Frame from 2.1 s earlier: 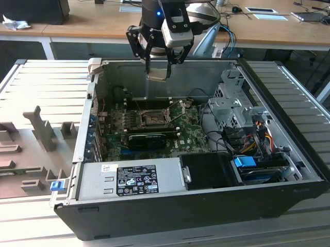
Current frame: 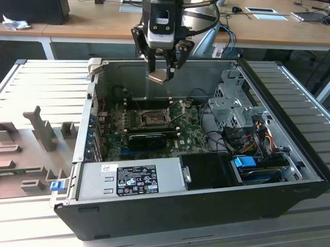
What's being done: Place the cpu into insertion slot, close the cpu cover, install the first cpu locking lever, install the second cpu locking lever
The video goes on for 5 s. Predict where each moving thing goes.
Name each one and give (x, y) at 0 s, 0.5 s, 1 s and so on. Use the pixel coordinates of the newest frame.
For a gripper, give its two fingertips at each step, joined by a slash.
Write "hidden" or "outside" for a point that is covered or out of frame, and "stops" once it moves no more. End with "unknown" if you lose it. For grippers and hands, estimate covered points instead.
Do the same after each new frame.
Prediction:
square silver CPU chip: (158, 76) (158, 77) (158, 77) (158, 77) (158, 77) (158, 78) (158, 80) (157, 83) (156, 85) stops
gripper: (169, 83)/(153, 76) (169, 83)/(154, 76) (169, 84)/(154, 76) (169, 84)/(155, 77) (169, 85)/(156, 77) (169, 86)/(157, 77) (168, 88)/(158, 78) (166, 92)/(157, 82) (165, 95)/(158, 84) stops

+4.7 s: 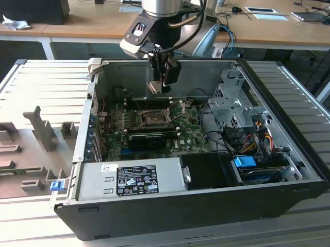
square silver CPU chip: (156, 87) (155, 88) (155, 90) (155, 91) (155, 91) (155, 93) (155, 95) (155, 97) stops
gripper: (165, 96)/(158, 86) (165, 98)/(158, 87) (165, 99)/(158, 88) (165, 100)/(158, 89) (164, 101)/(159, 90) (164, 103)/(159, 92) (164, 106)/(159, 95) (164, 107)/(159, 95) stops

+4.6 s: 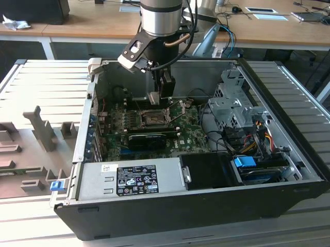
square silver CPU chip: (155, 98) (155, 99) (155, 100) (155, 101) (155, 102) (155, 103) (155, 104) (155, 104) (155, 105) stops
gripper: (164, 108)/(159, 97) (164, 109)/(159, 97) (164, 109)/(159, 98) (164, 111)/(159, 99) (163, 112)/(160, 101) (163, 113)/(160, 102) (163, 114)/(160, 102) stops

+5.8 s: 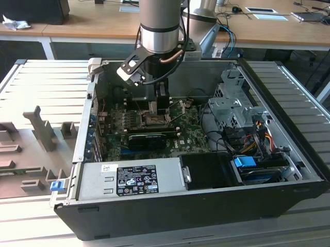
square silver CPU chip: (155, 108) (155, 108) (154, 109) (154, 110) (154, 113) (154, 115) (154, 115) stops
gripper: (162, 118)/(160, 107) (162, 119)/(160, 107) (162, 118)/(160, 107) (161, 120)/(159, 109) (160, 123)/(158, 112) (158, 125)/(156, 114) (158, 125)/(156, 114) (157, 125)/(156, 115) stops

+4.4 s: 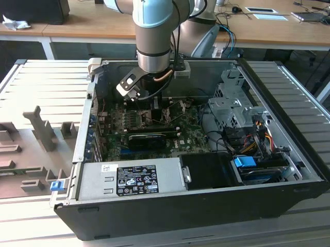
gripper: (157, 127)/(156, 117) (157, 128)/(156, 115) (157, 127)/(156, 115) (157, 126)/(156, 113) (157, 124)/(156, 114) (157, 119)/(156, 118) (157, 118)/(157, 118) (157, 117)/(157, 117) (157, 117)/(157, 116) stops

